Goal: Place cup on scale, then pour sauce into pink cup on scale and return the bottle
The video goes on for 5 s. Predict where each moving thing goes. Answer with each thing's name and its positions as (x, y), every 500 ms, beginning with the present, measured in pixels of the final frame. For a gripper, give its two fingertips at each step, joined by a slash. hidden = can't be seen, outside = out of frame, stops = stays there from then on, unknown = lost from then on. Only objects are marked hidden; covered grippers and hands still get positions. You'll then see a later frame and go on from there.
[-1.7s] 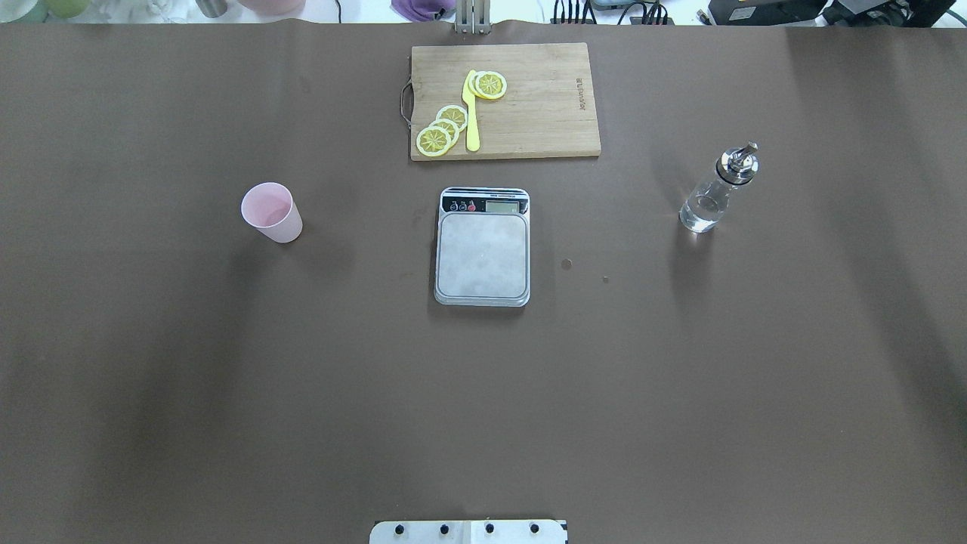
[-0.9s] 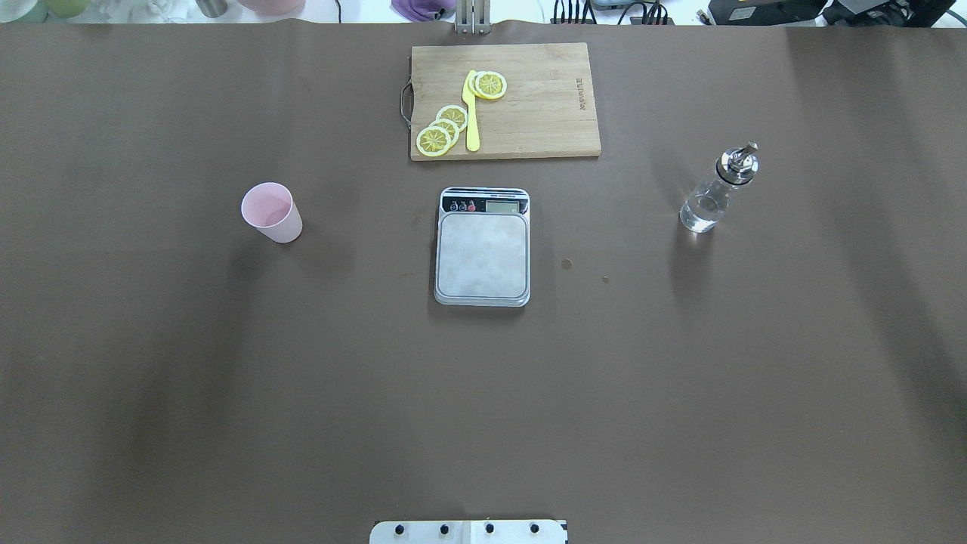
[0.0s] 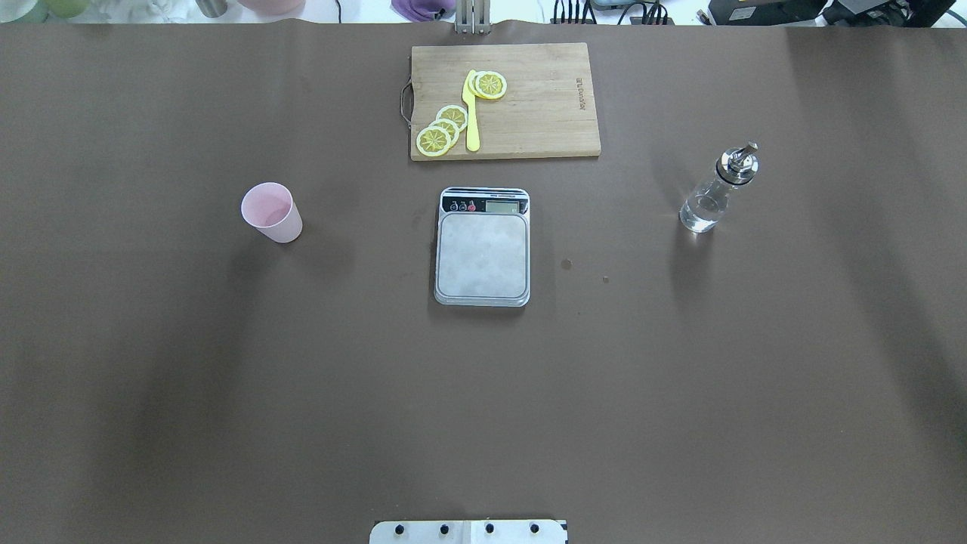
robot's left gripper: outside outside outside outside outside (34, 140)/(101, 126) (139, 170)/(202, 158) (189, 189)/(249, 179) (209, 204)/(264, 195) (216, 208)/(262, 201) (223, 213)/(263, 208)

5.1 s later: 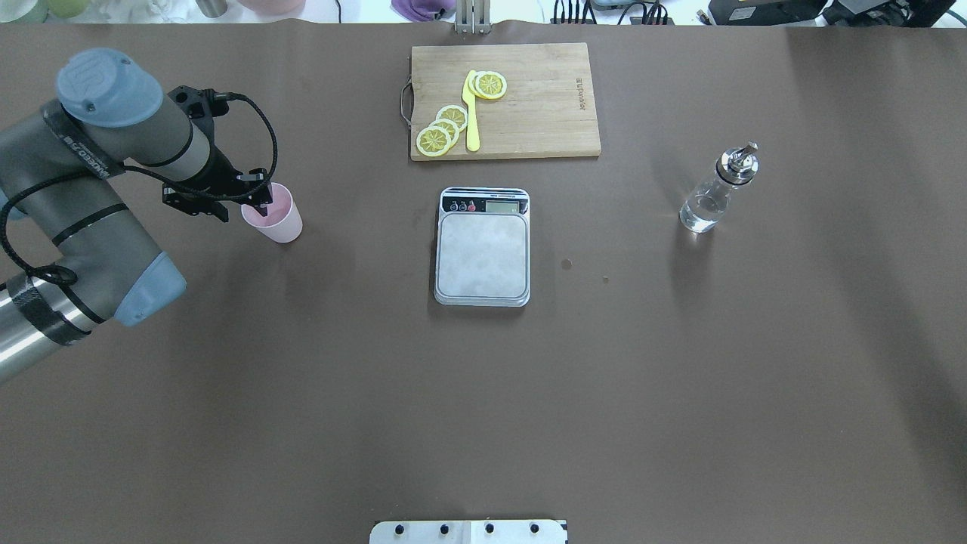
pink plastic cup: (272, 212) (272, 212) (273, 212) (278, 185) (307, 159) (374, 169) (421, 188) (452, 203) (483, 218) (482, 225) (479, 227)
robot's left gripper: (226, 215)/(263, 209) (237, 220)/(261, 217) (249, 219)/(252, 219) (241, 195)/(243, 194) (281, 162)/(283, 161) (357, 179)/(358, 178) (405, 205)/(407, 204) (439, 225)/(440, 224) (458, 228)/(460, 227) (455, 234)/(457, 234) (453, 238)/(456, 236)

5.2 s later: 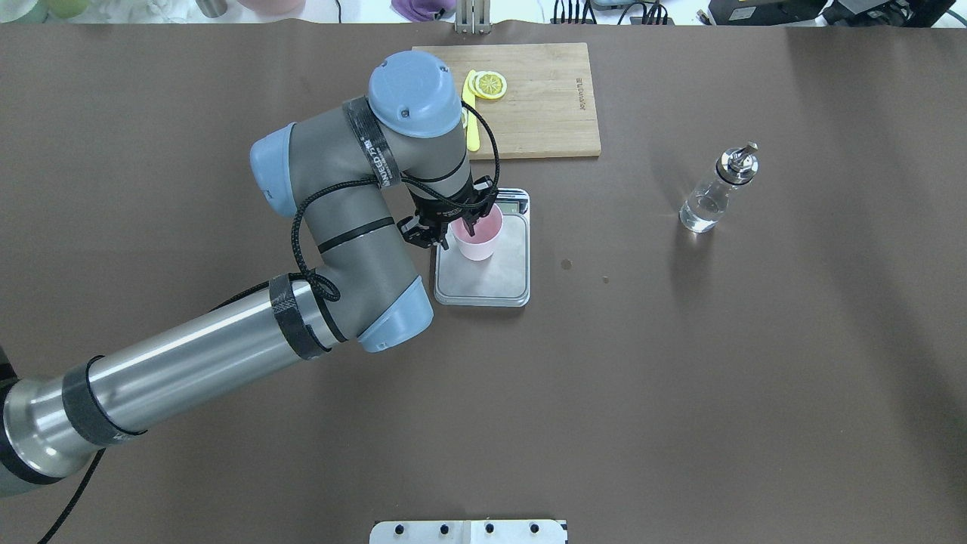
robot's left gripper: (444, 242)/(465, 231) (419, 238)/(474, 209) (338, 228)/(400, 202) (258, 208)/(322, 189) (189, 203)/(257, 189) (174, 209)/(242, 196) stops
robot's right gripper: outside outside outside outside (854, 236)/(914, 225) (781, 249)/(839, 231) (772, 253)/(824, 230) (745, 247)/(795, 225) (726, 226)/(778, 205) (716, 225)/(765, 207) (702, 220)/(751, 203)

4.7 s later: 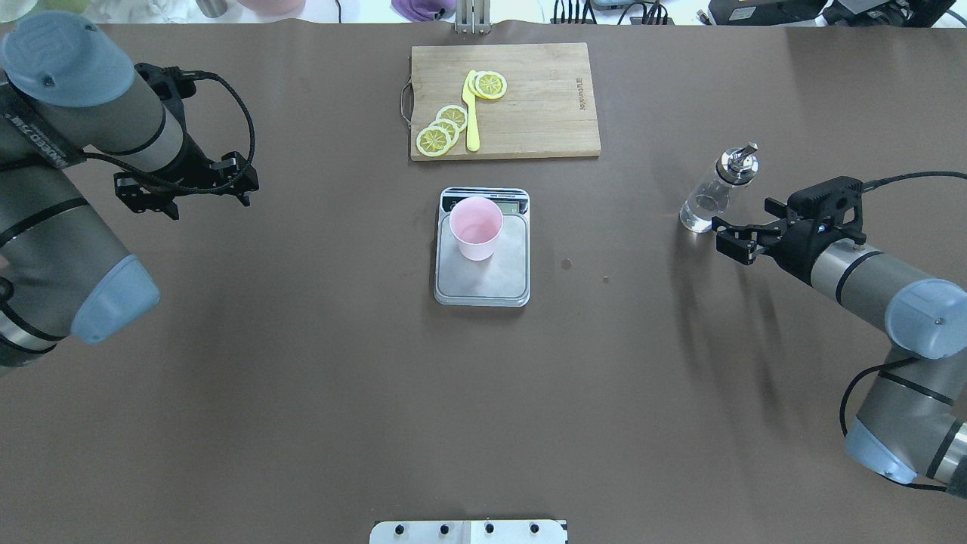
clear glass bottle with metal spout: (718, 189) (718, 189) (718, 189) (718, 189) (718, 188) (717, 187) (715, 179) (710, 158) (706, 138) (667, 166) (636, 193)
robot's left gripper: (178, 211)/(243, 200) (179, 212)/(243, 201) (179, 213)/(243, 202) (180, 213)/(243, 202) (180, 213)/(244, 201) (181, 213)/(244, 201) (182, 212)/(245, 201) (182, 210)/(245, 198) (173, 202)/(236, 190) (145, 197)/(210, 185) (116, 198)/(183, 189)
robot's right gripper: (713, 221)/(762, 204) (692, 221)/(741, 203) (684, 219)/(732, 202) (693, 208)/(741, 191) (681, 200)/(728, 183) (681, 201)/(723, 186) (682, 194)/(715, 182) (680, 173)/(716, 161) (683, 155)/(726, 138) (670, 182)/(709, 158) (646, 196)/(677, 170)

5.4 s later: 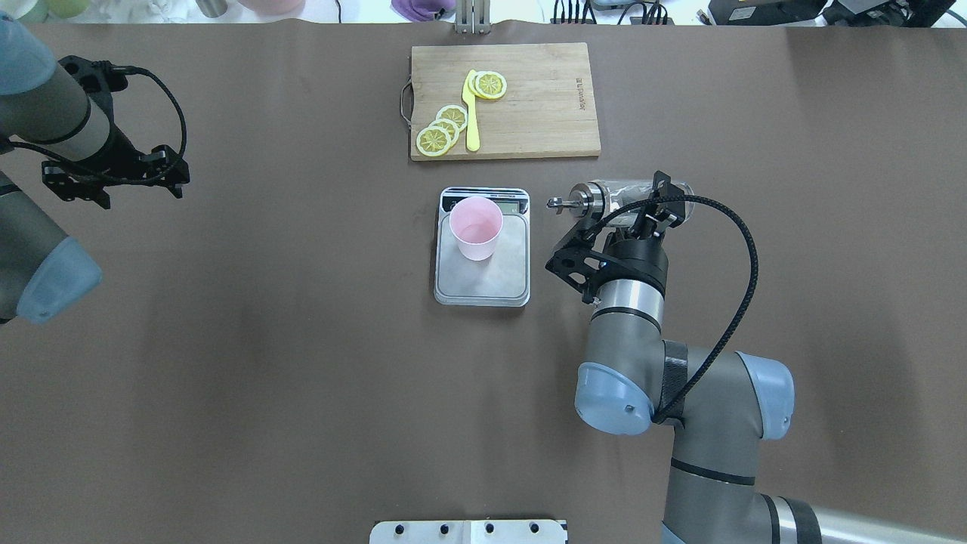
clear glass bottle with metal spout: (627, 202) (603, 197) (600, 190) (598, 183) (596, 177) (591, 170) (591, 167) (588, 164) (585, 164) stops
robot's left gripper: (109, 201)/(175, 192) (100, 207)/(167, 198) (100, 209)/(166, 200) (108, 208)/(171, 200) (107, 208)/(169, 200) (106, 209)/(168, 201) (100, 208)/(163, 200) (94, 206)/(156, 198) (91, 204)/(154, 196) (85, 202)/(148, 194) (81, 200)/(144, 192)
robot's right gripper: (634, 203)/(661, 176) (613, 198)/(636, 172) (605, 182)/(623, 156) (613, 179)/(628, 153) (609, 175)/(624, 149) (606, 165)/(620, 140) (607, 158)/(618, 135) (605, 154)/(616, 132) (602, 153)/(612, 132) stops

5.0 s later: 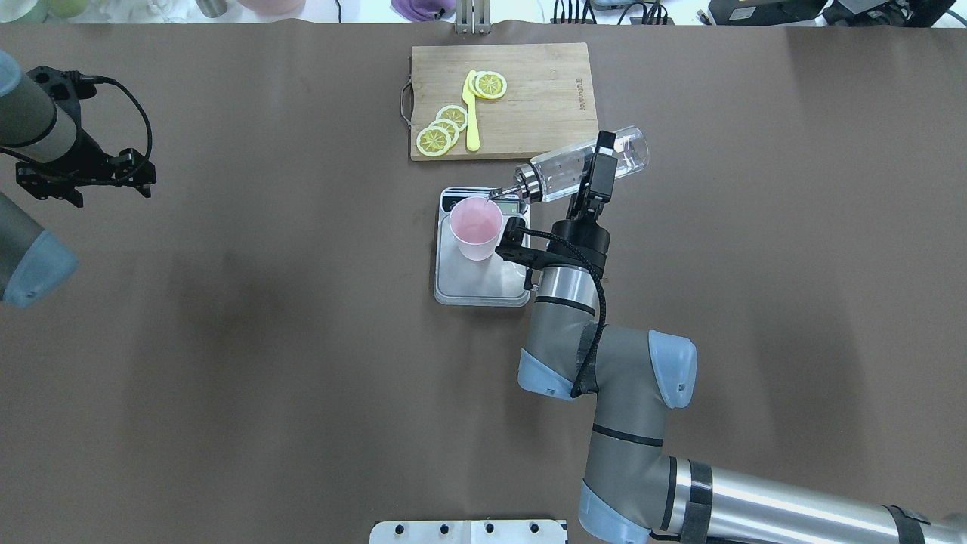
clear glass bottle with metal spout: (579, 166) (585, 173) (598, 177) (627, 179) (671, 181) (726, 163) (748, 160) (766, 160) (773, 169) (781, 178) (783, 183)
robot's left gripper: (81, 200)/(144, 192) (81, 199)/(144, 190) (74, 191)/(138, 182) (74, 184)/(138, 174) (72, 178)/(136, 168) (69, 173)/(135, 163) (66, 170)/(133, 160) (65, 168)/(132, 159) (59, 163)/(127, 153) stops
robot's right gripper: (595, 153)/(607, 133) (595, 164)/(614, 145) (602, 175)/(635, 158) (619, 181)/(661, 169) (652, 181)/(696, 174) (695, 167)/(739, 162) (718, 164)/(757, 161) (730, 168)/(768, 164) (738, 177)/(776, 174) (748, 186)/(785, 182) (747, 191)/(784, 187)

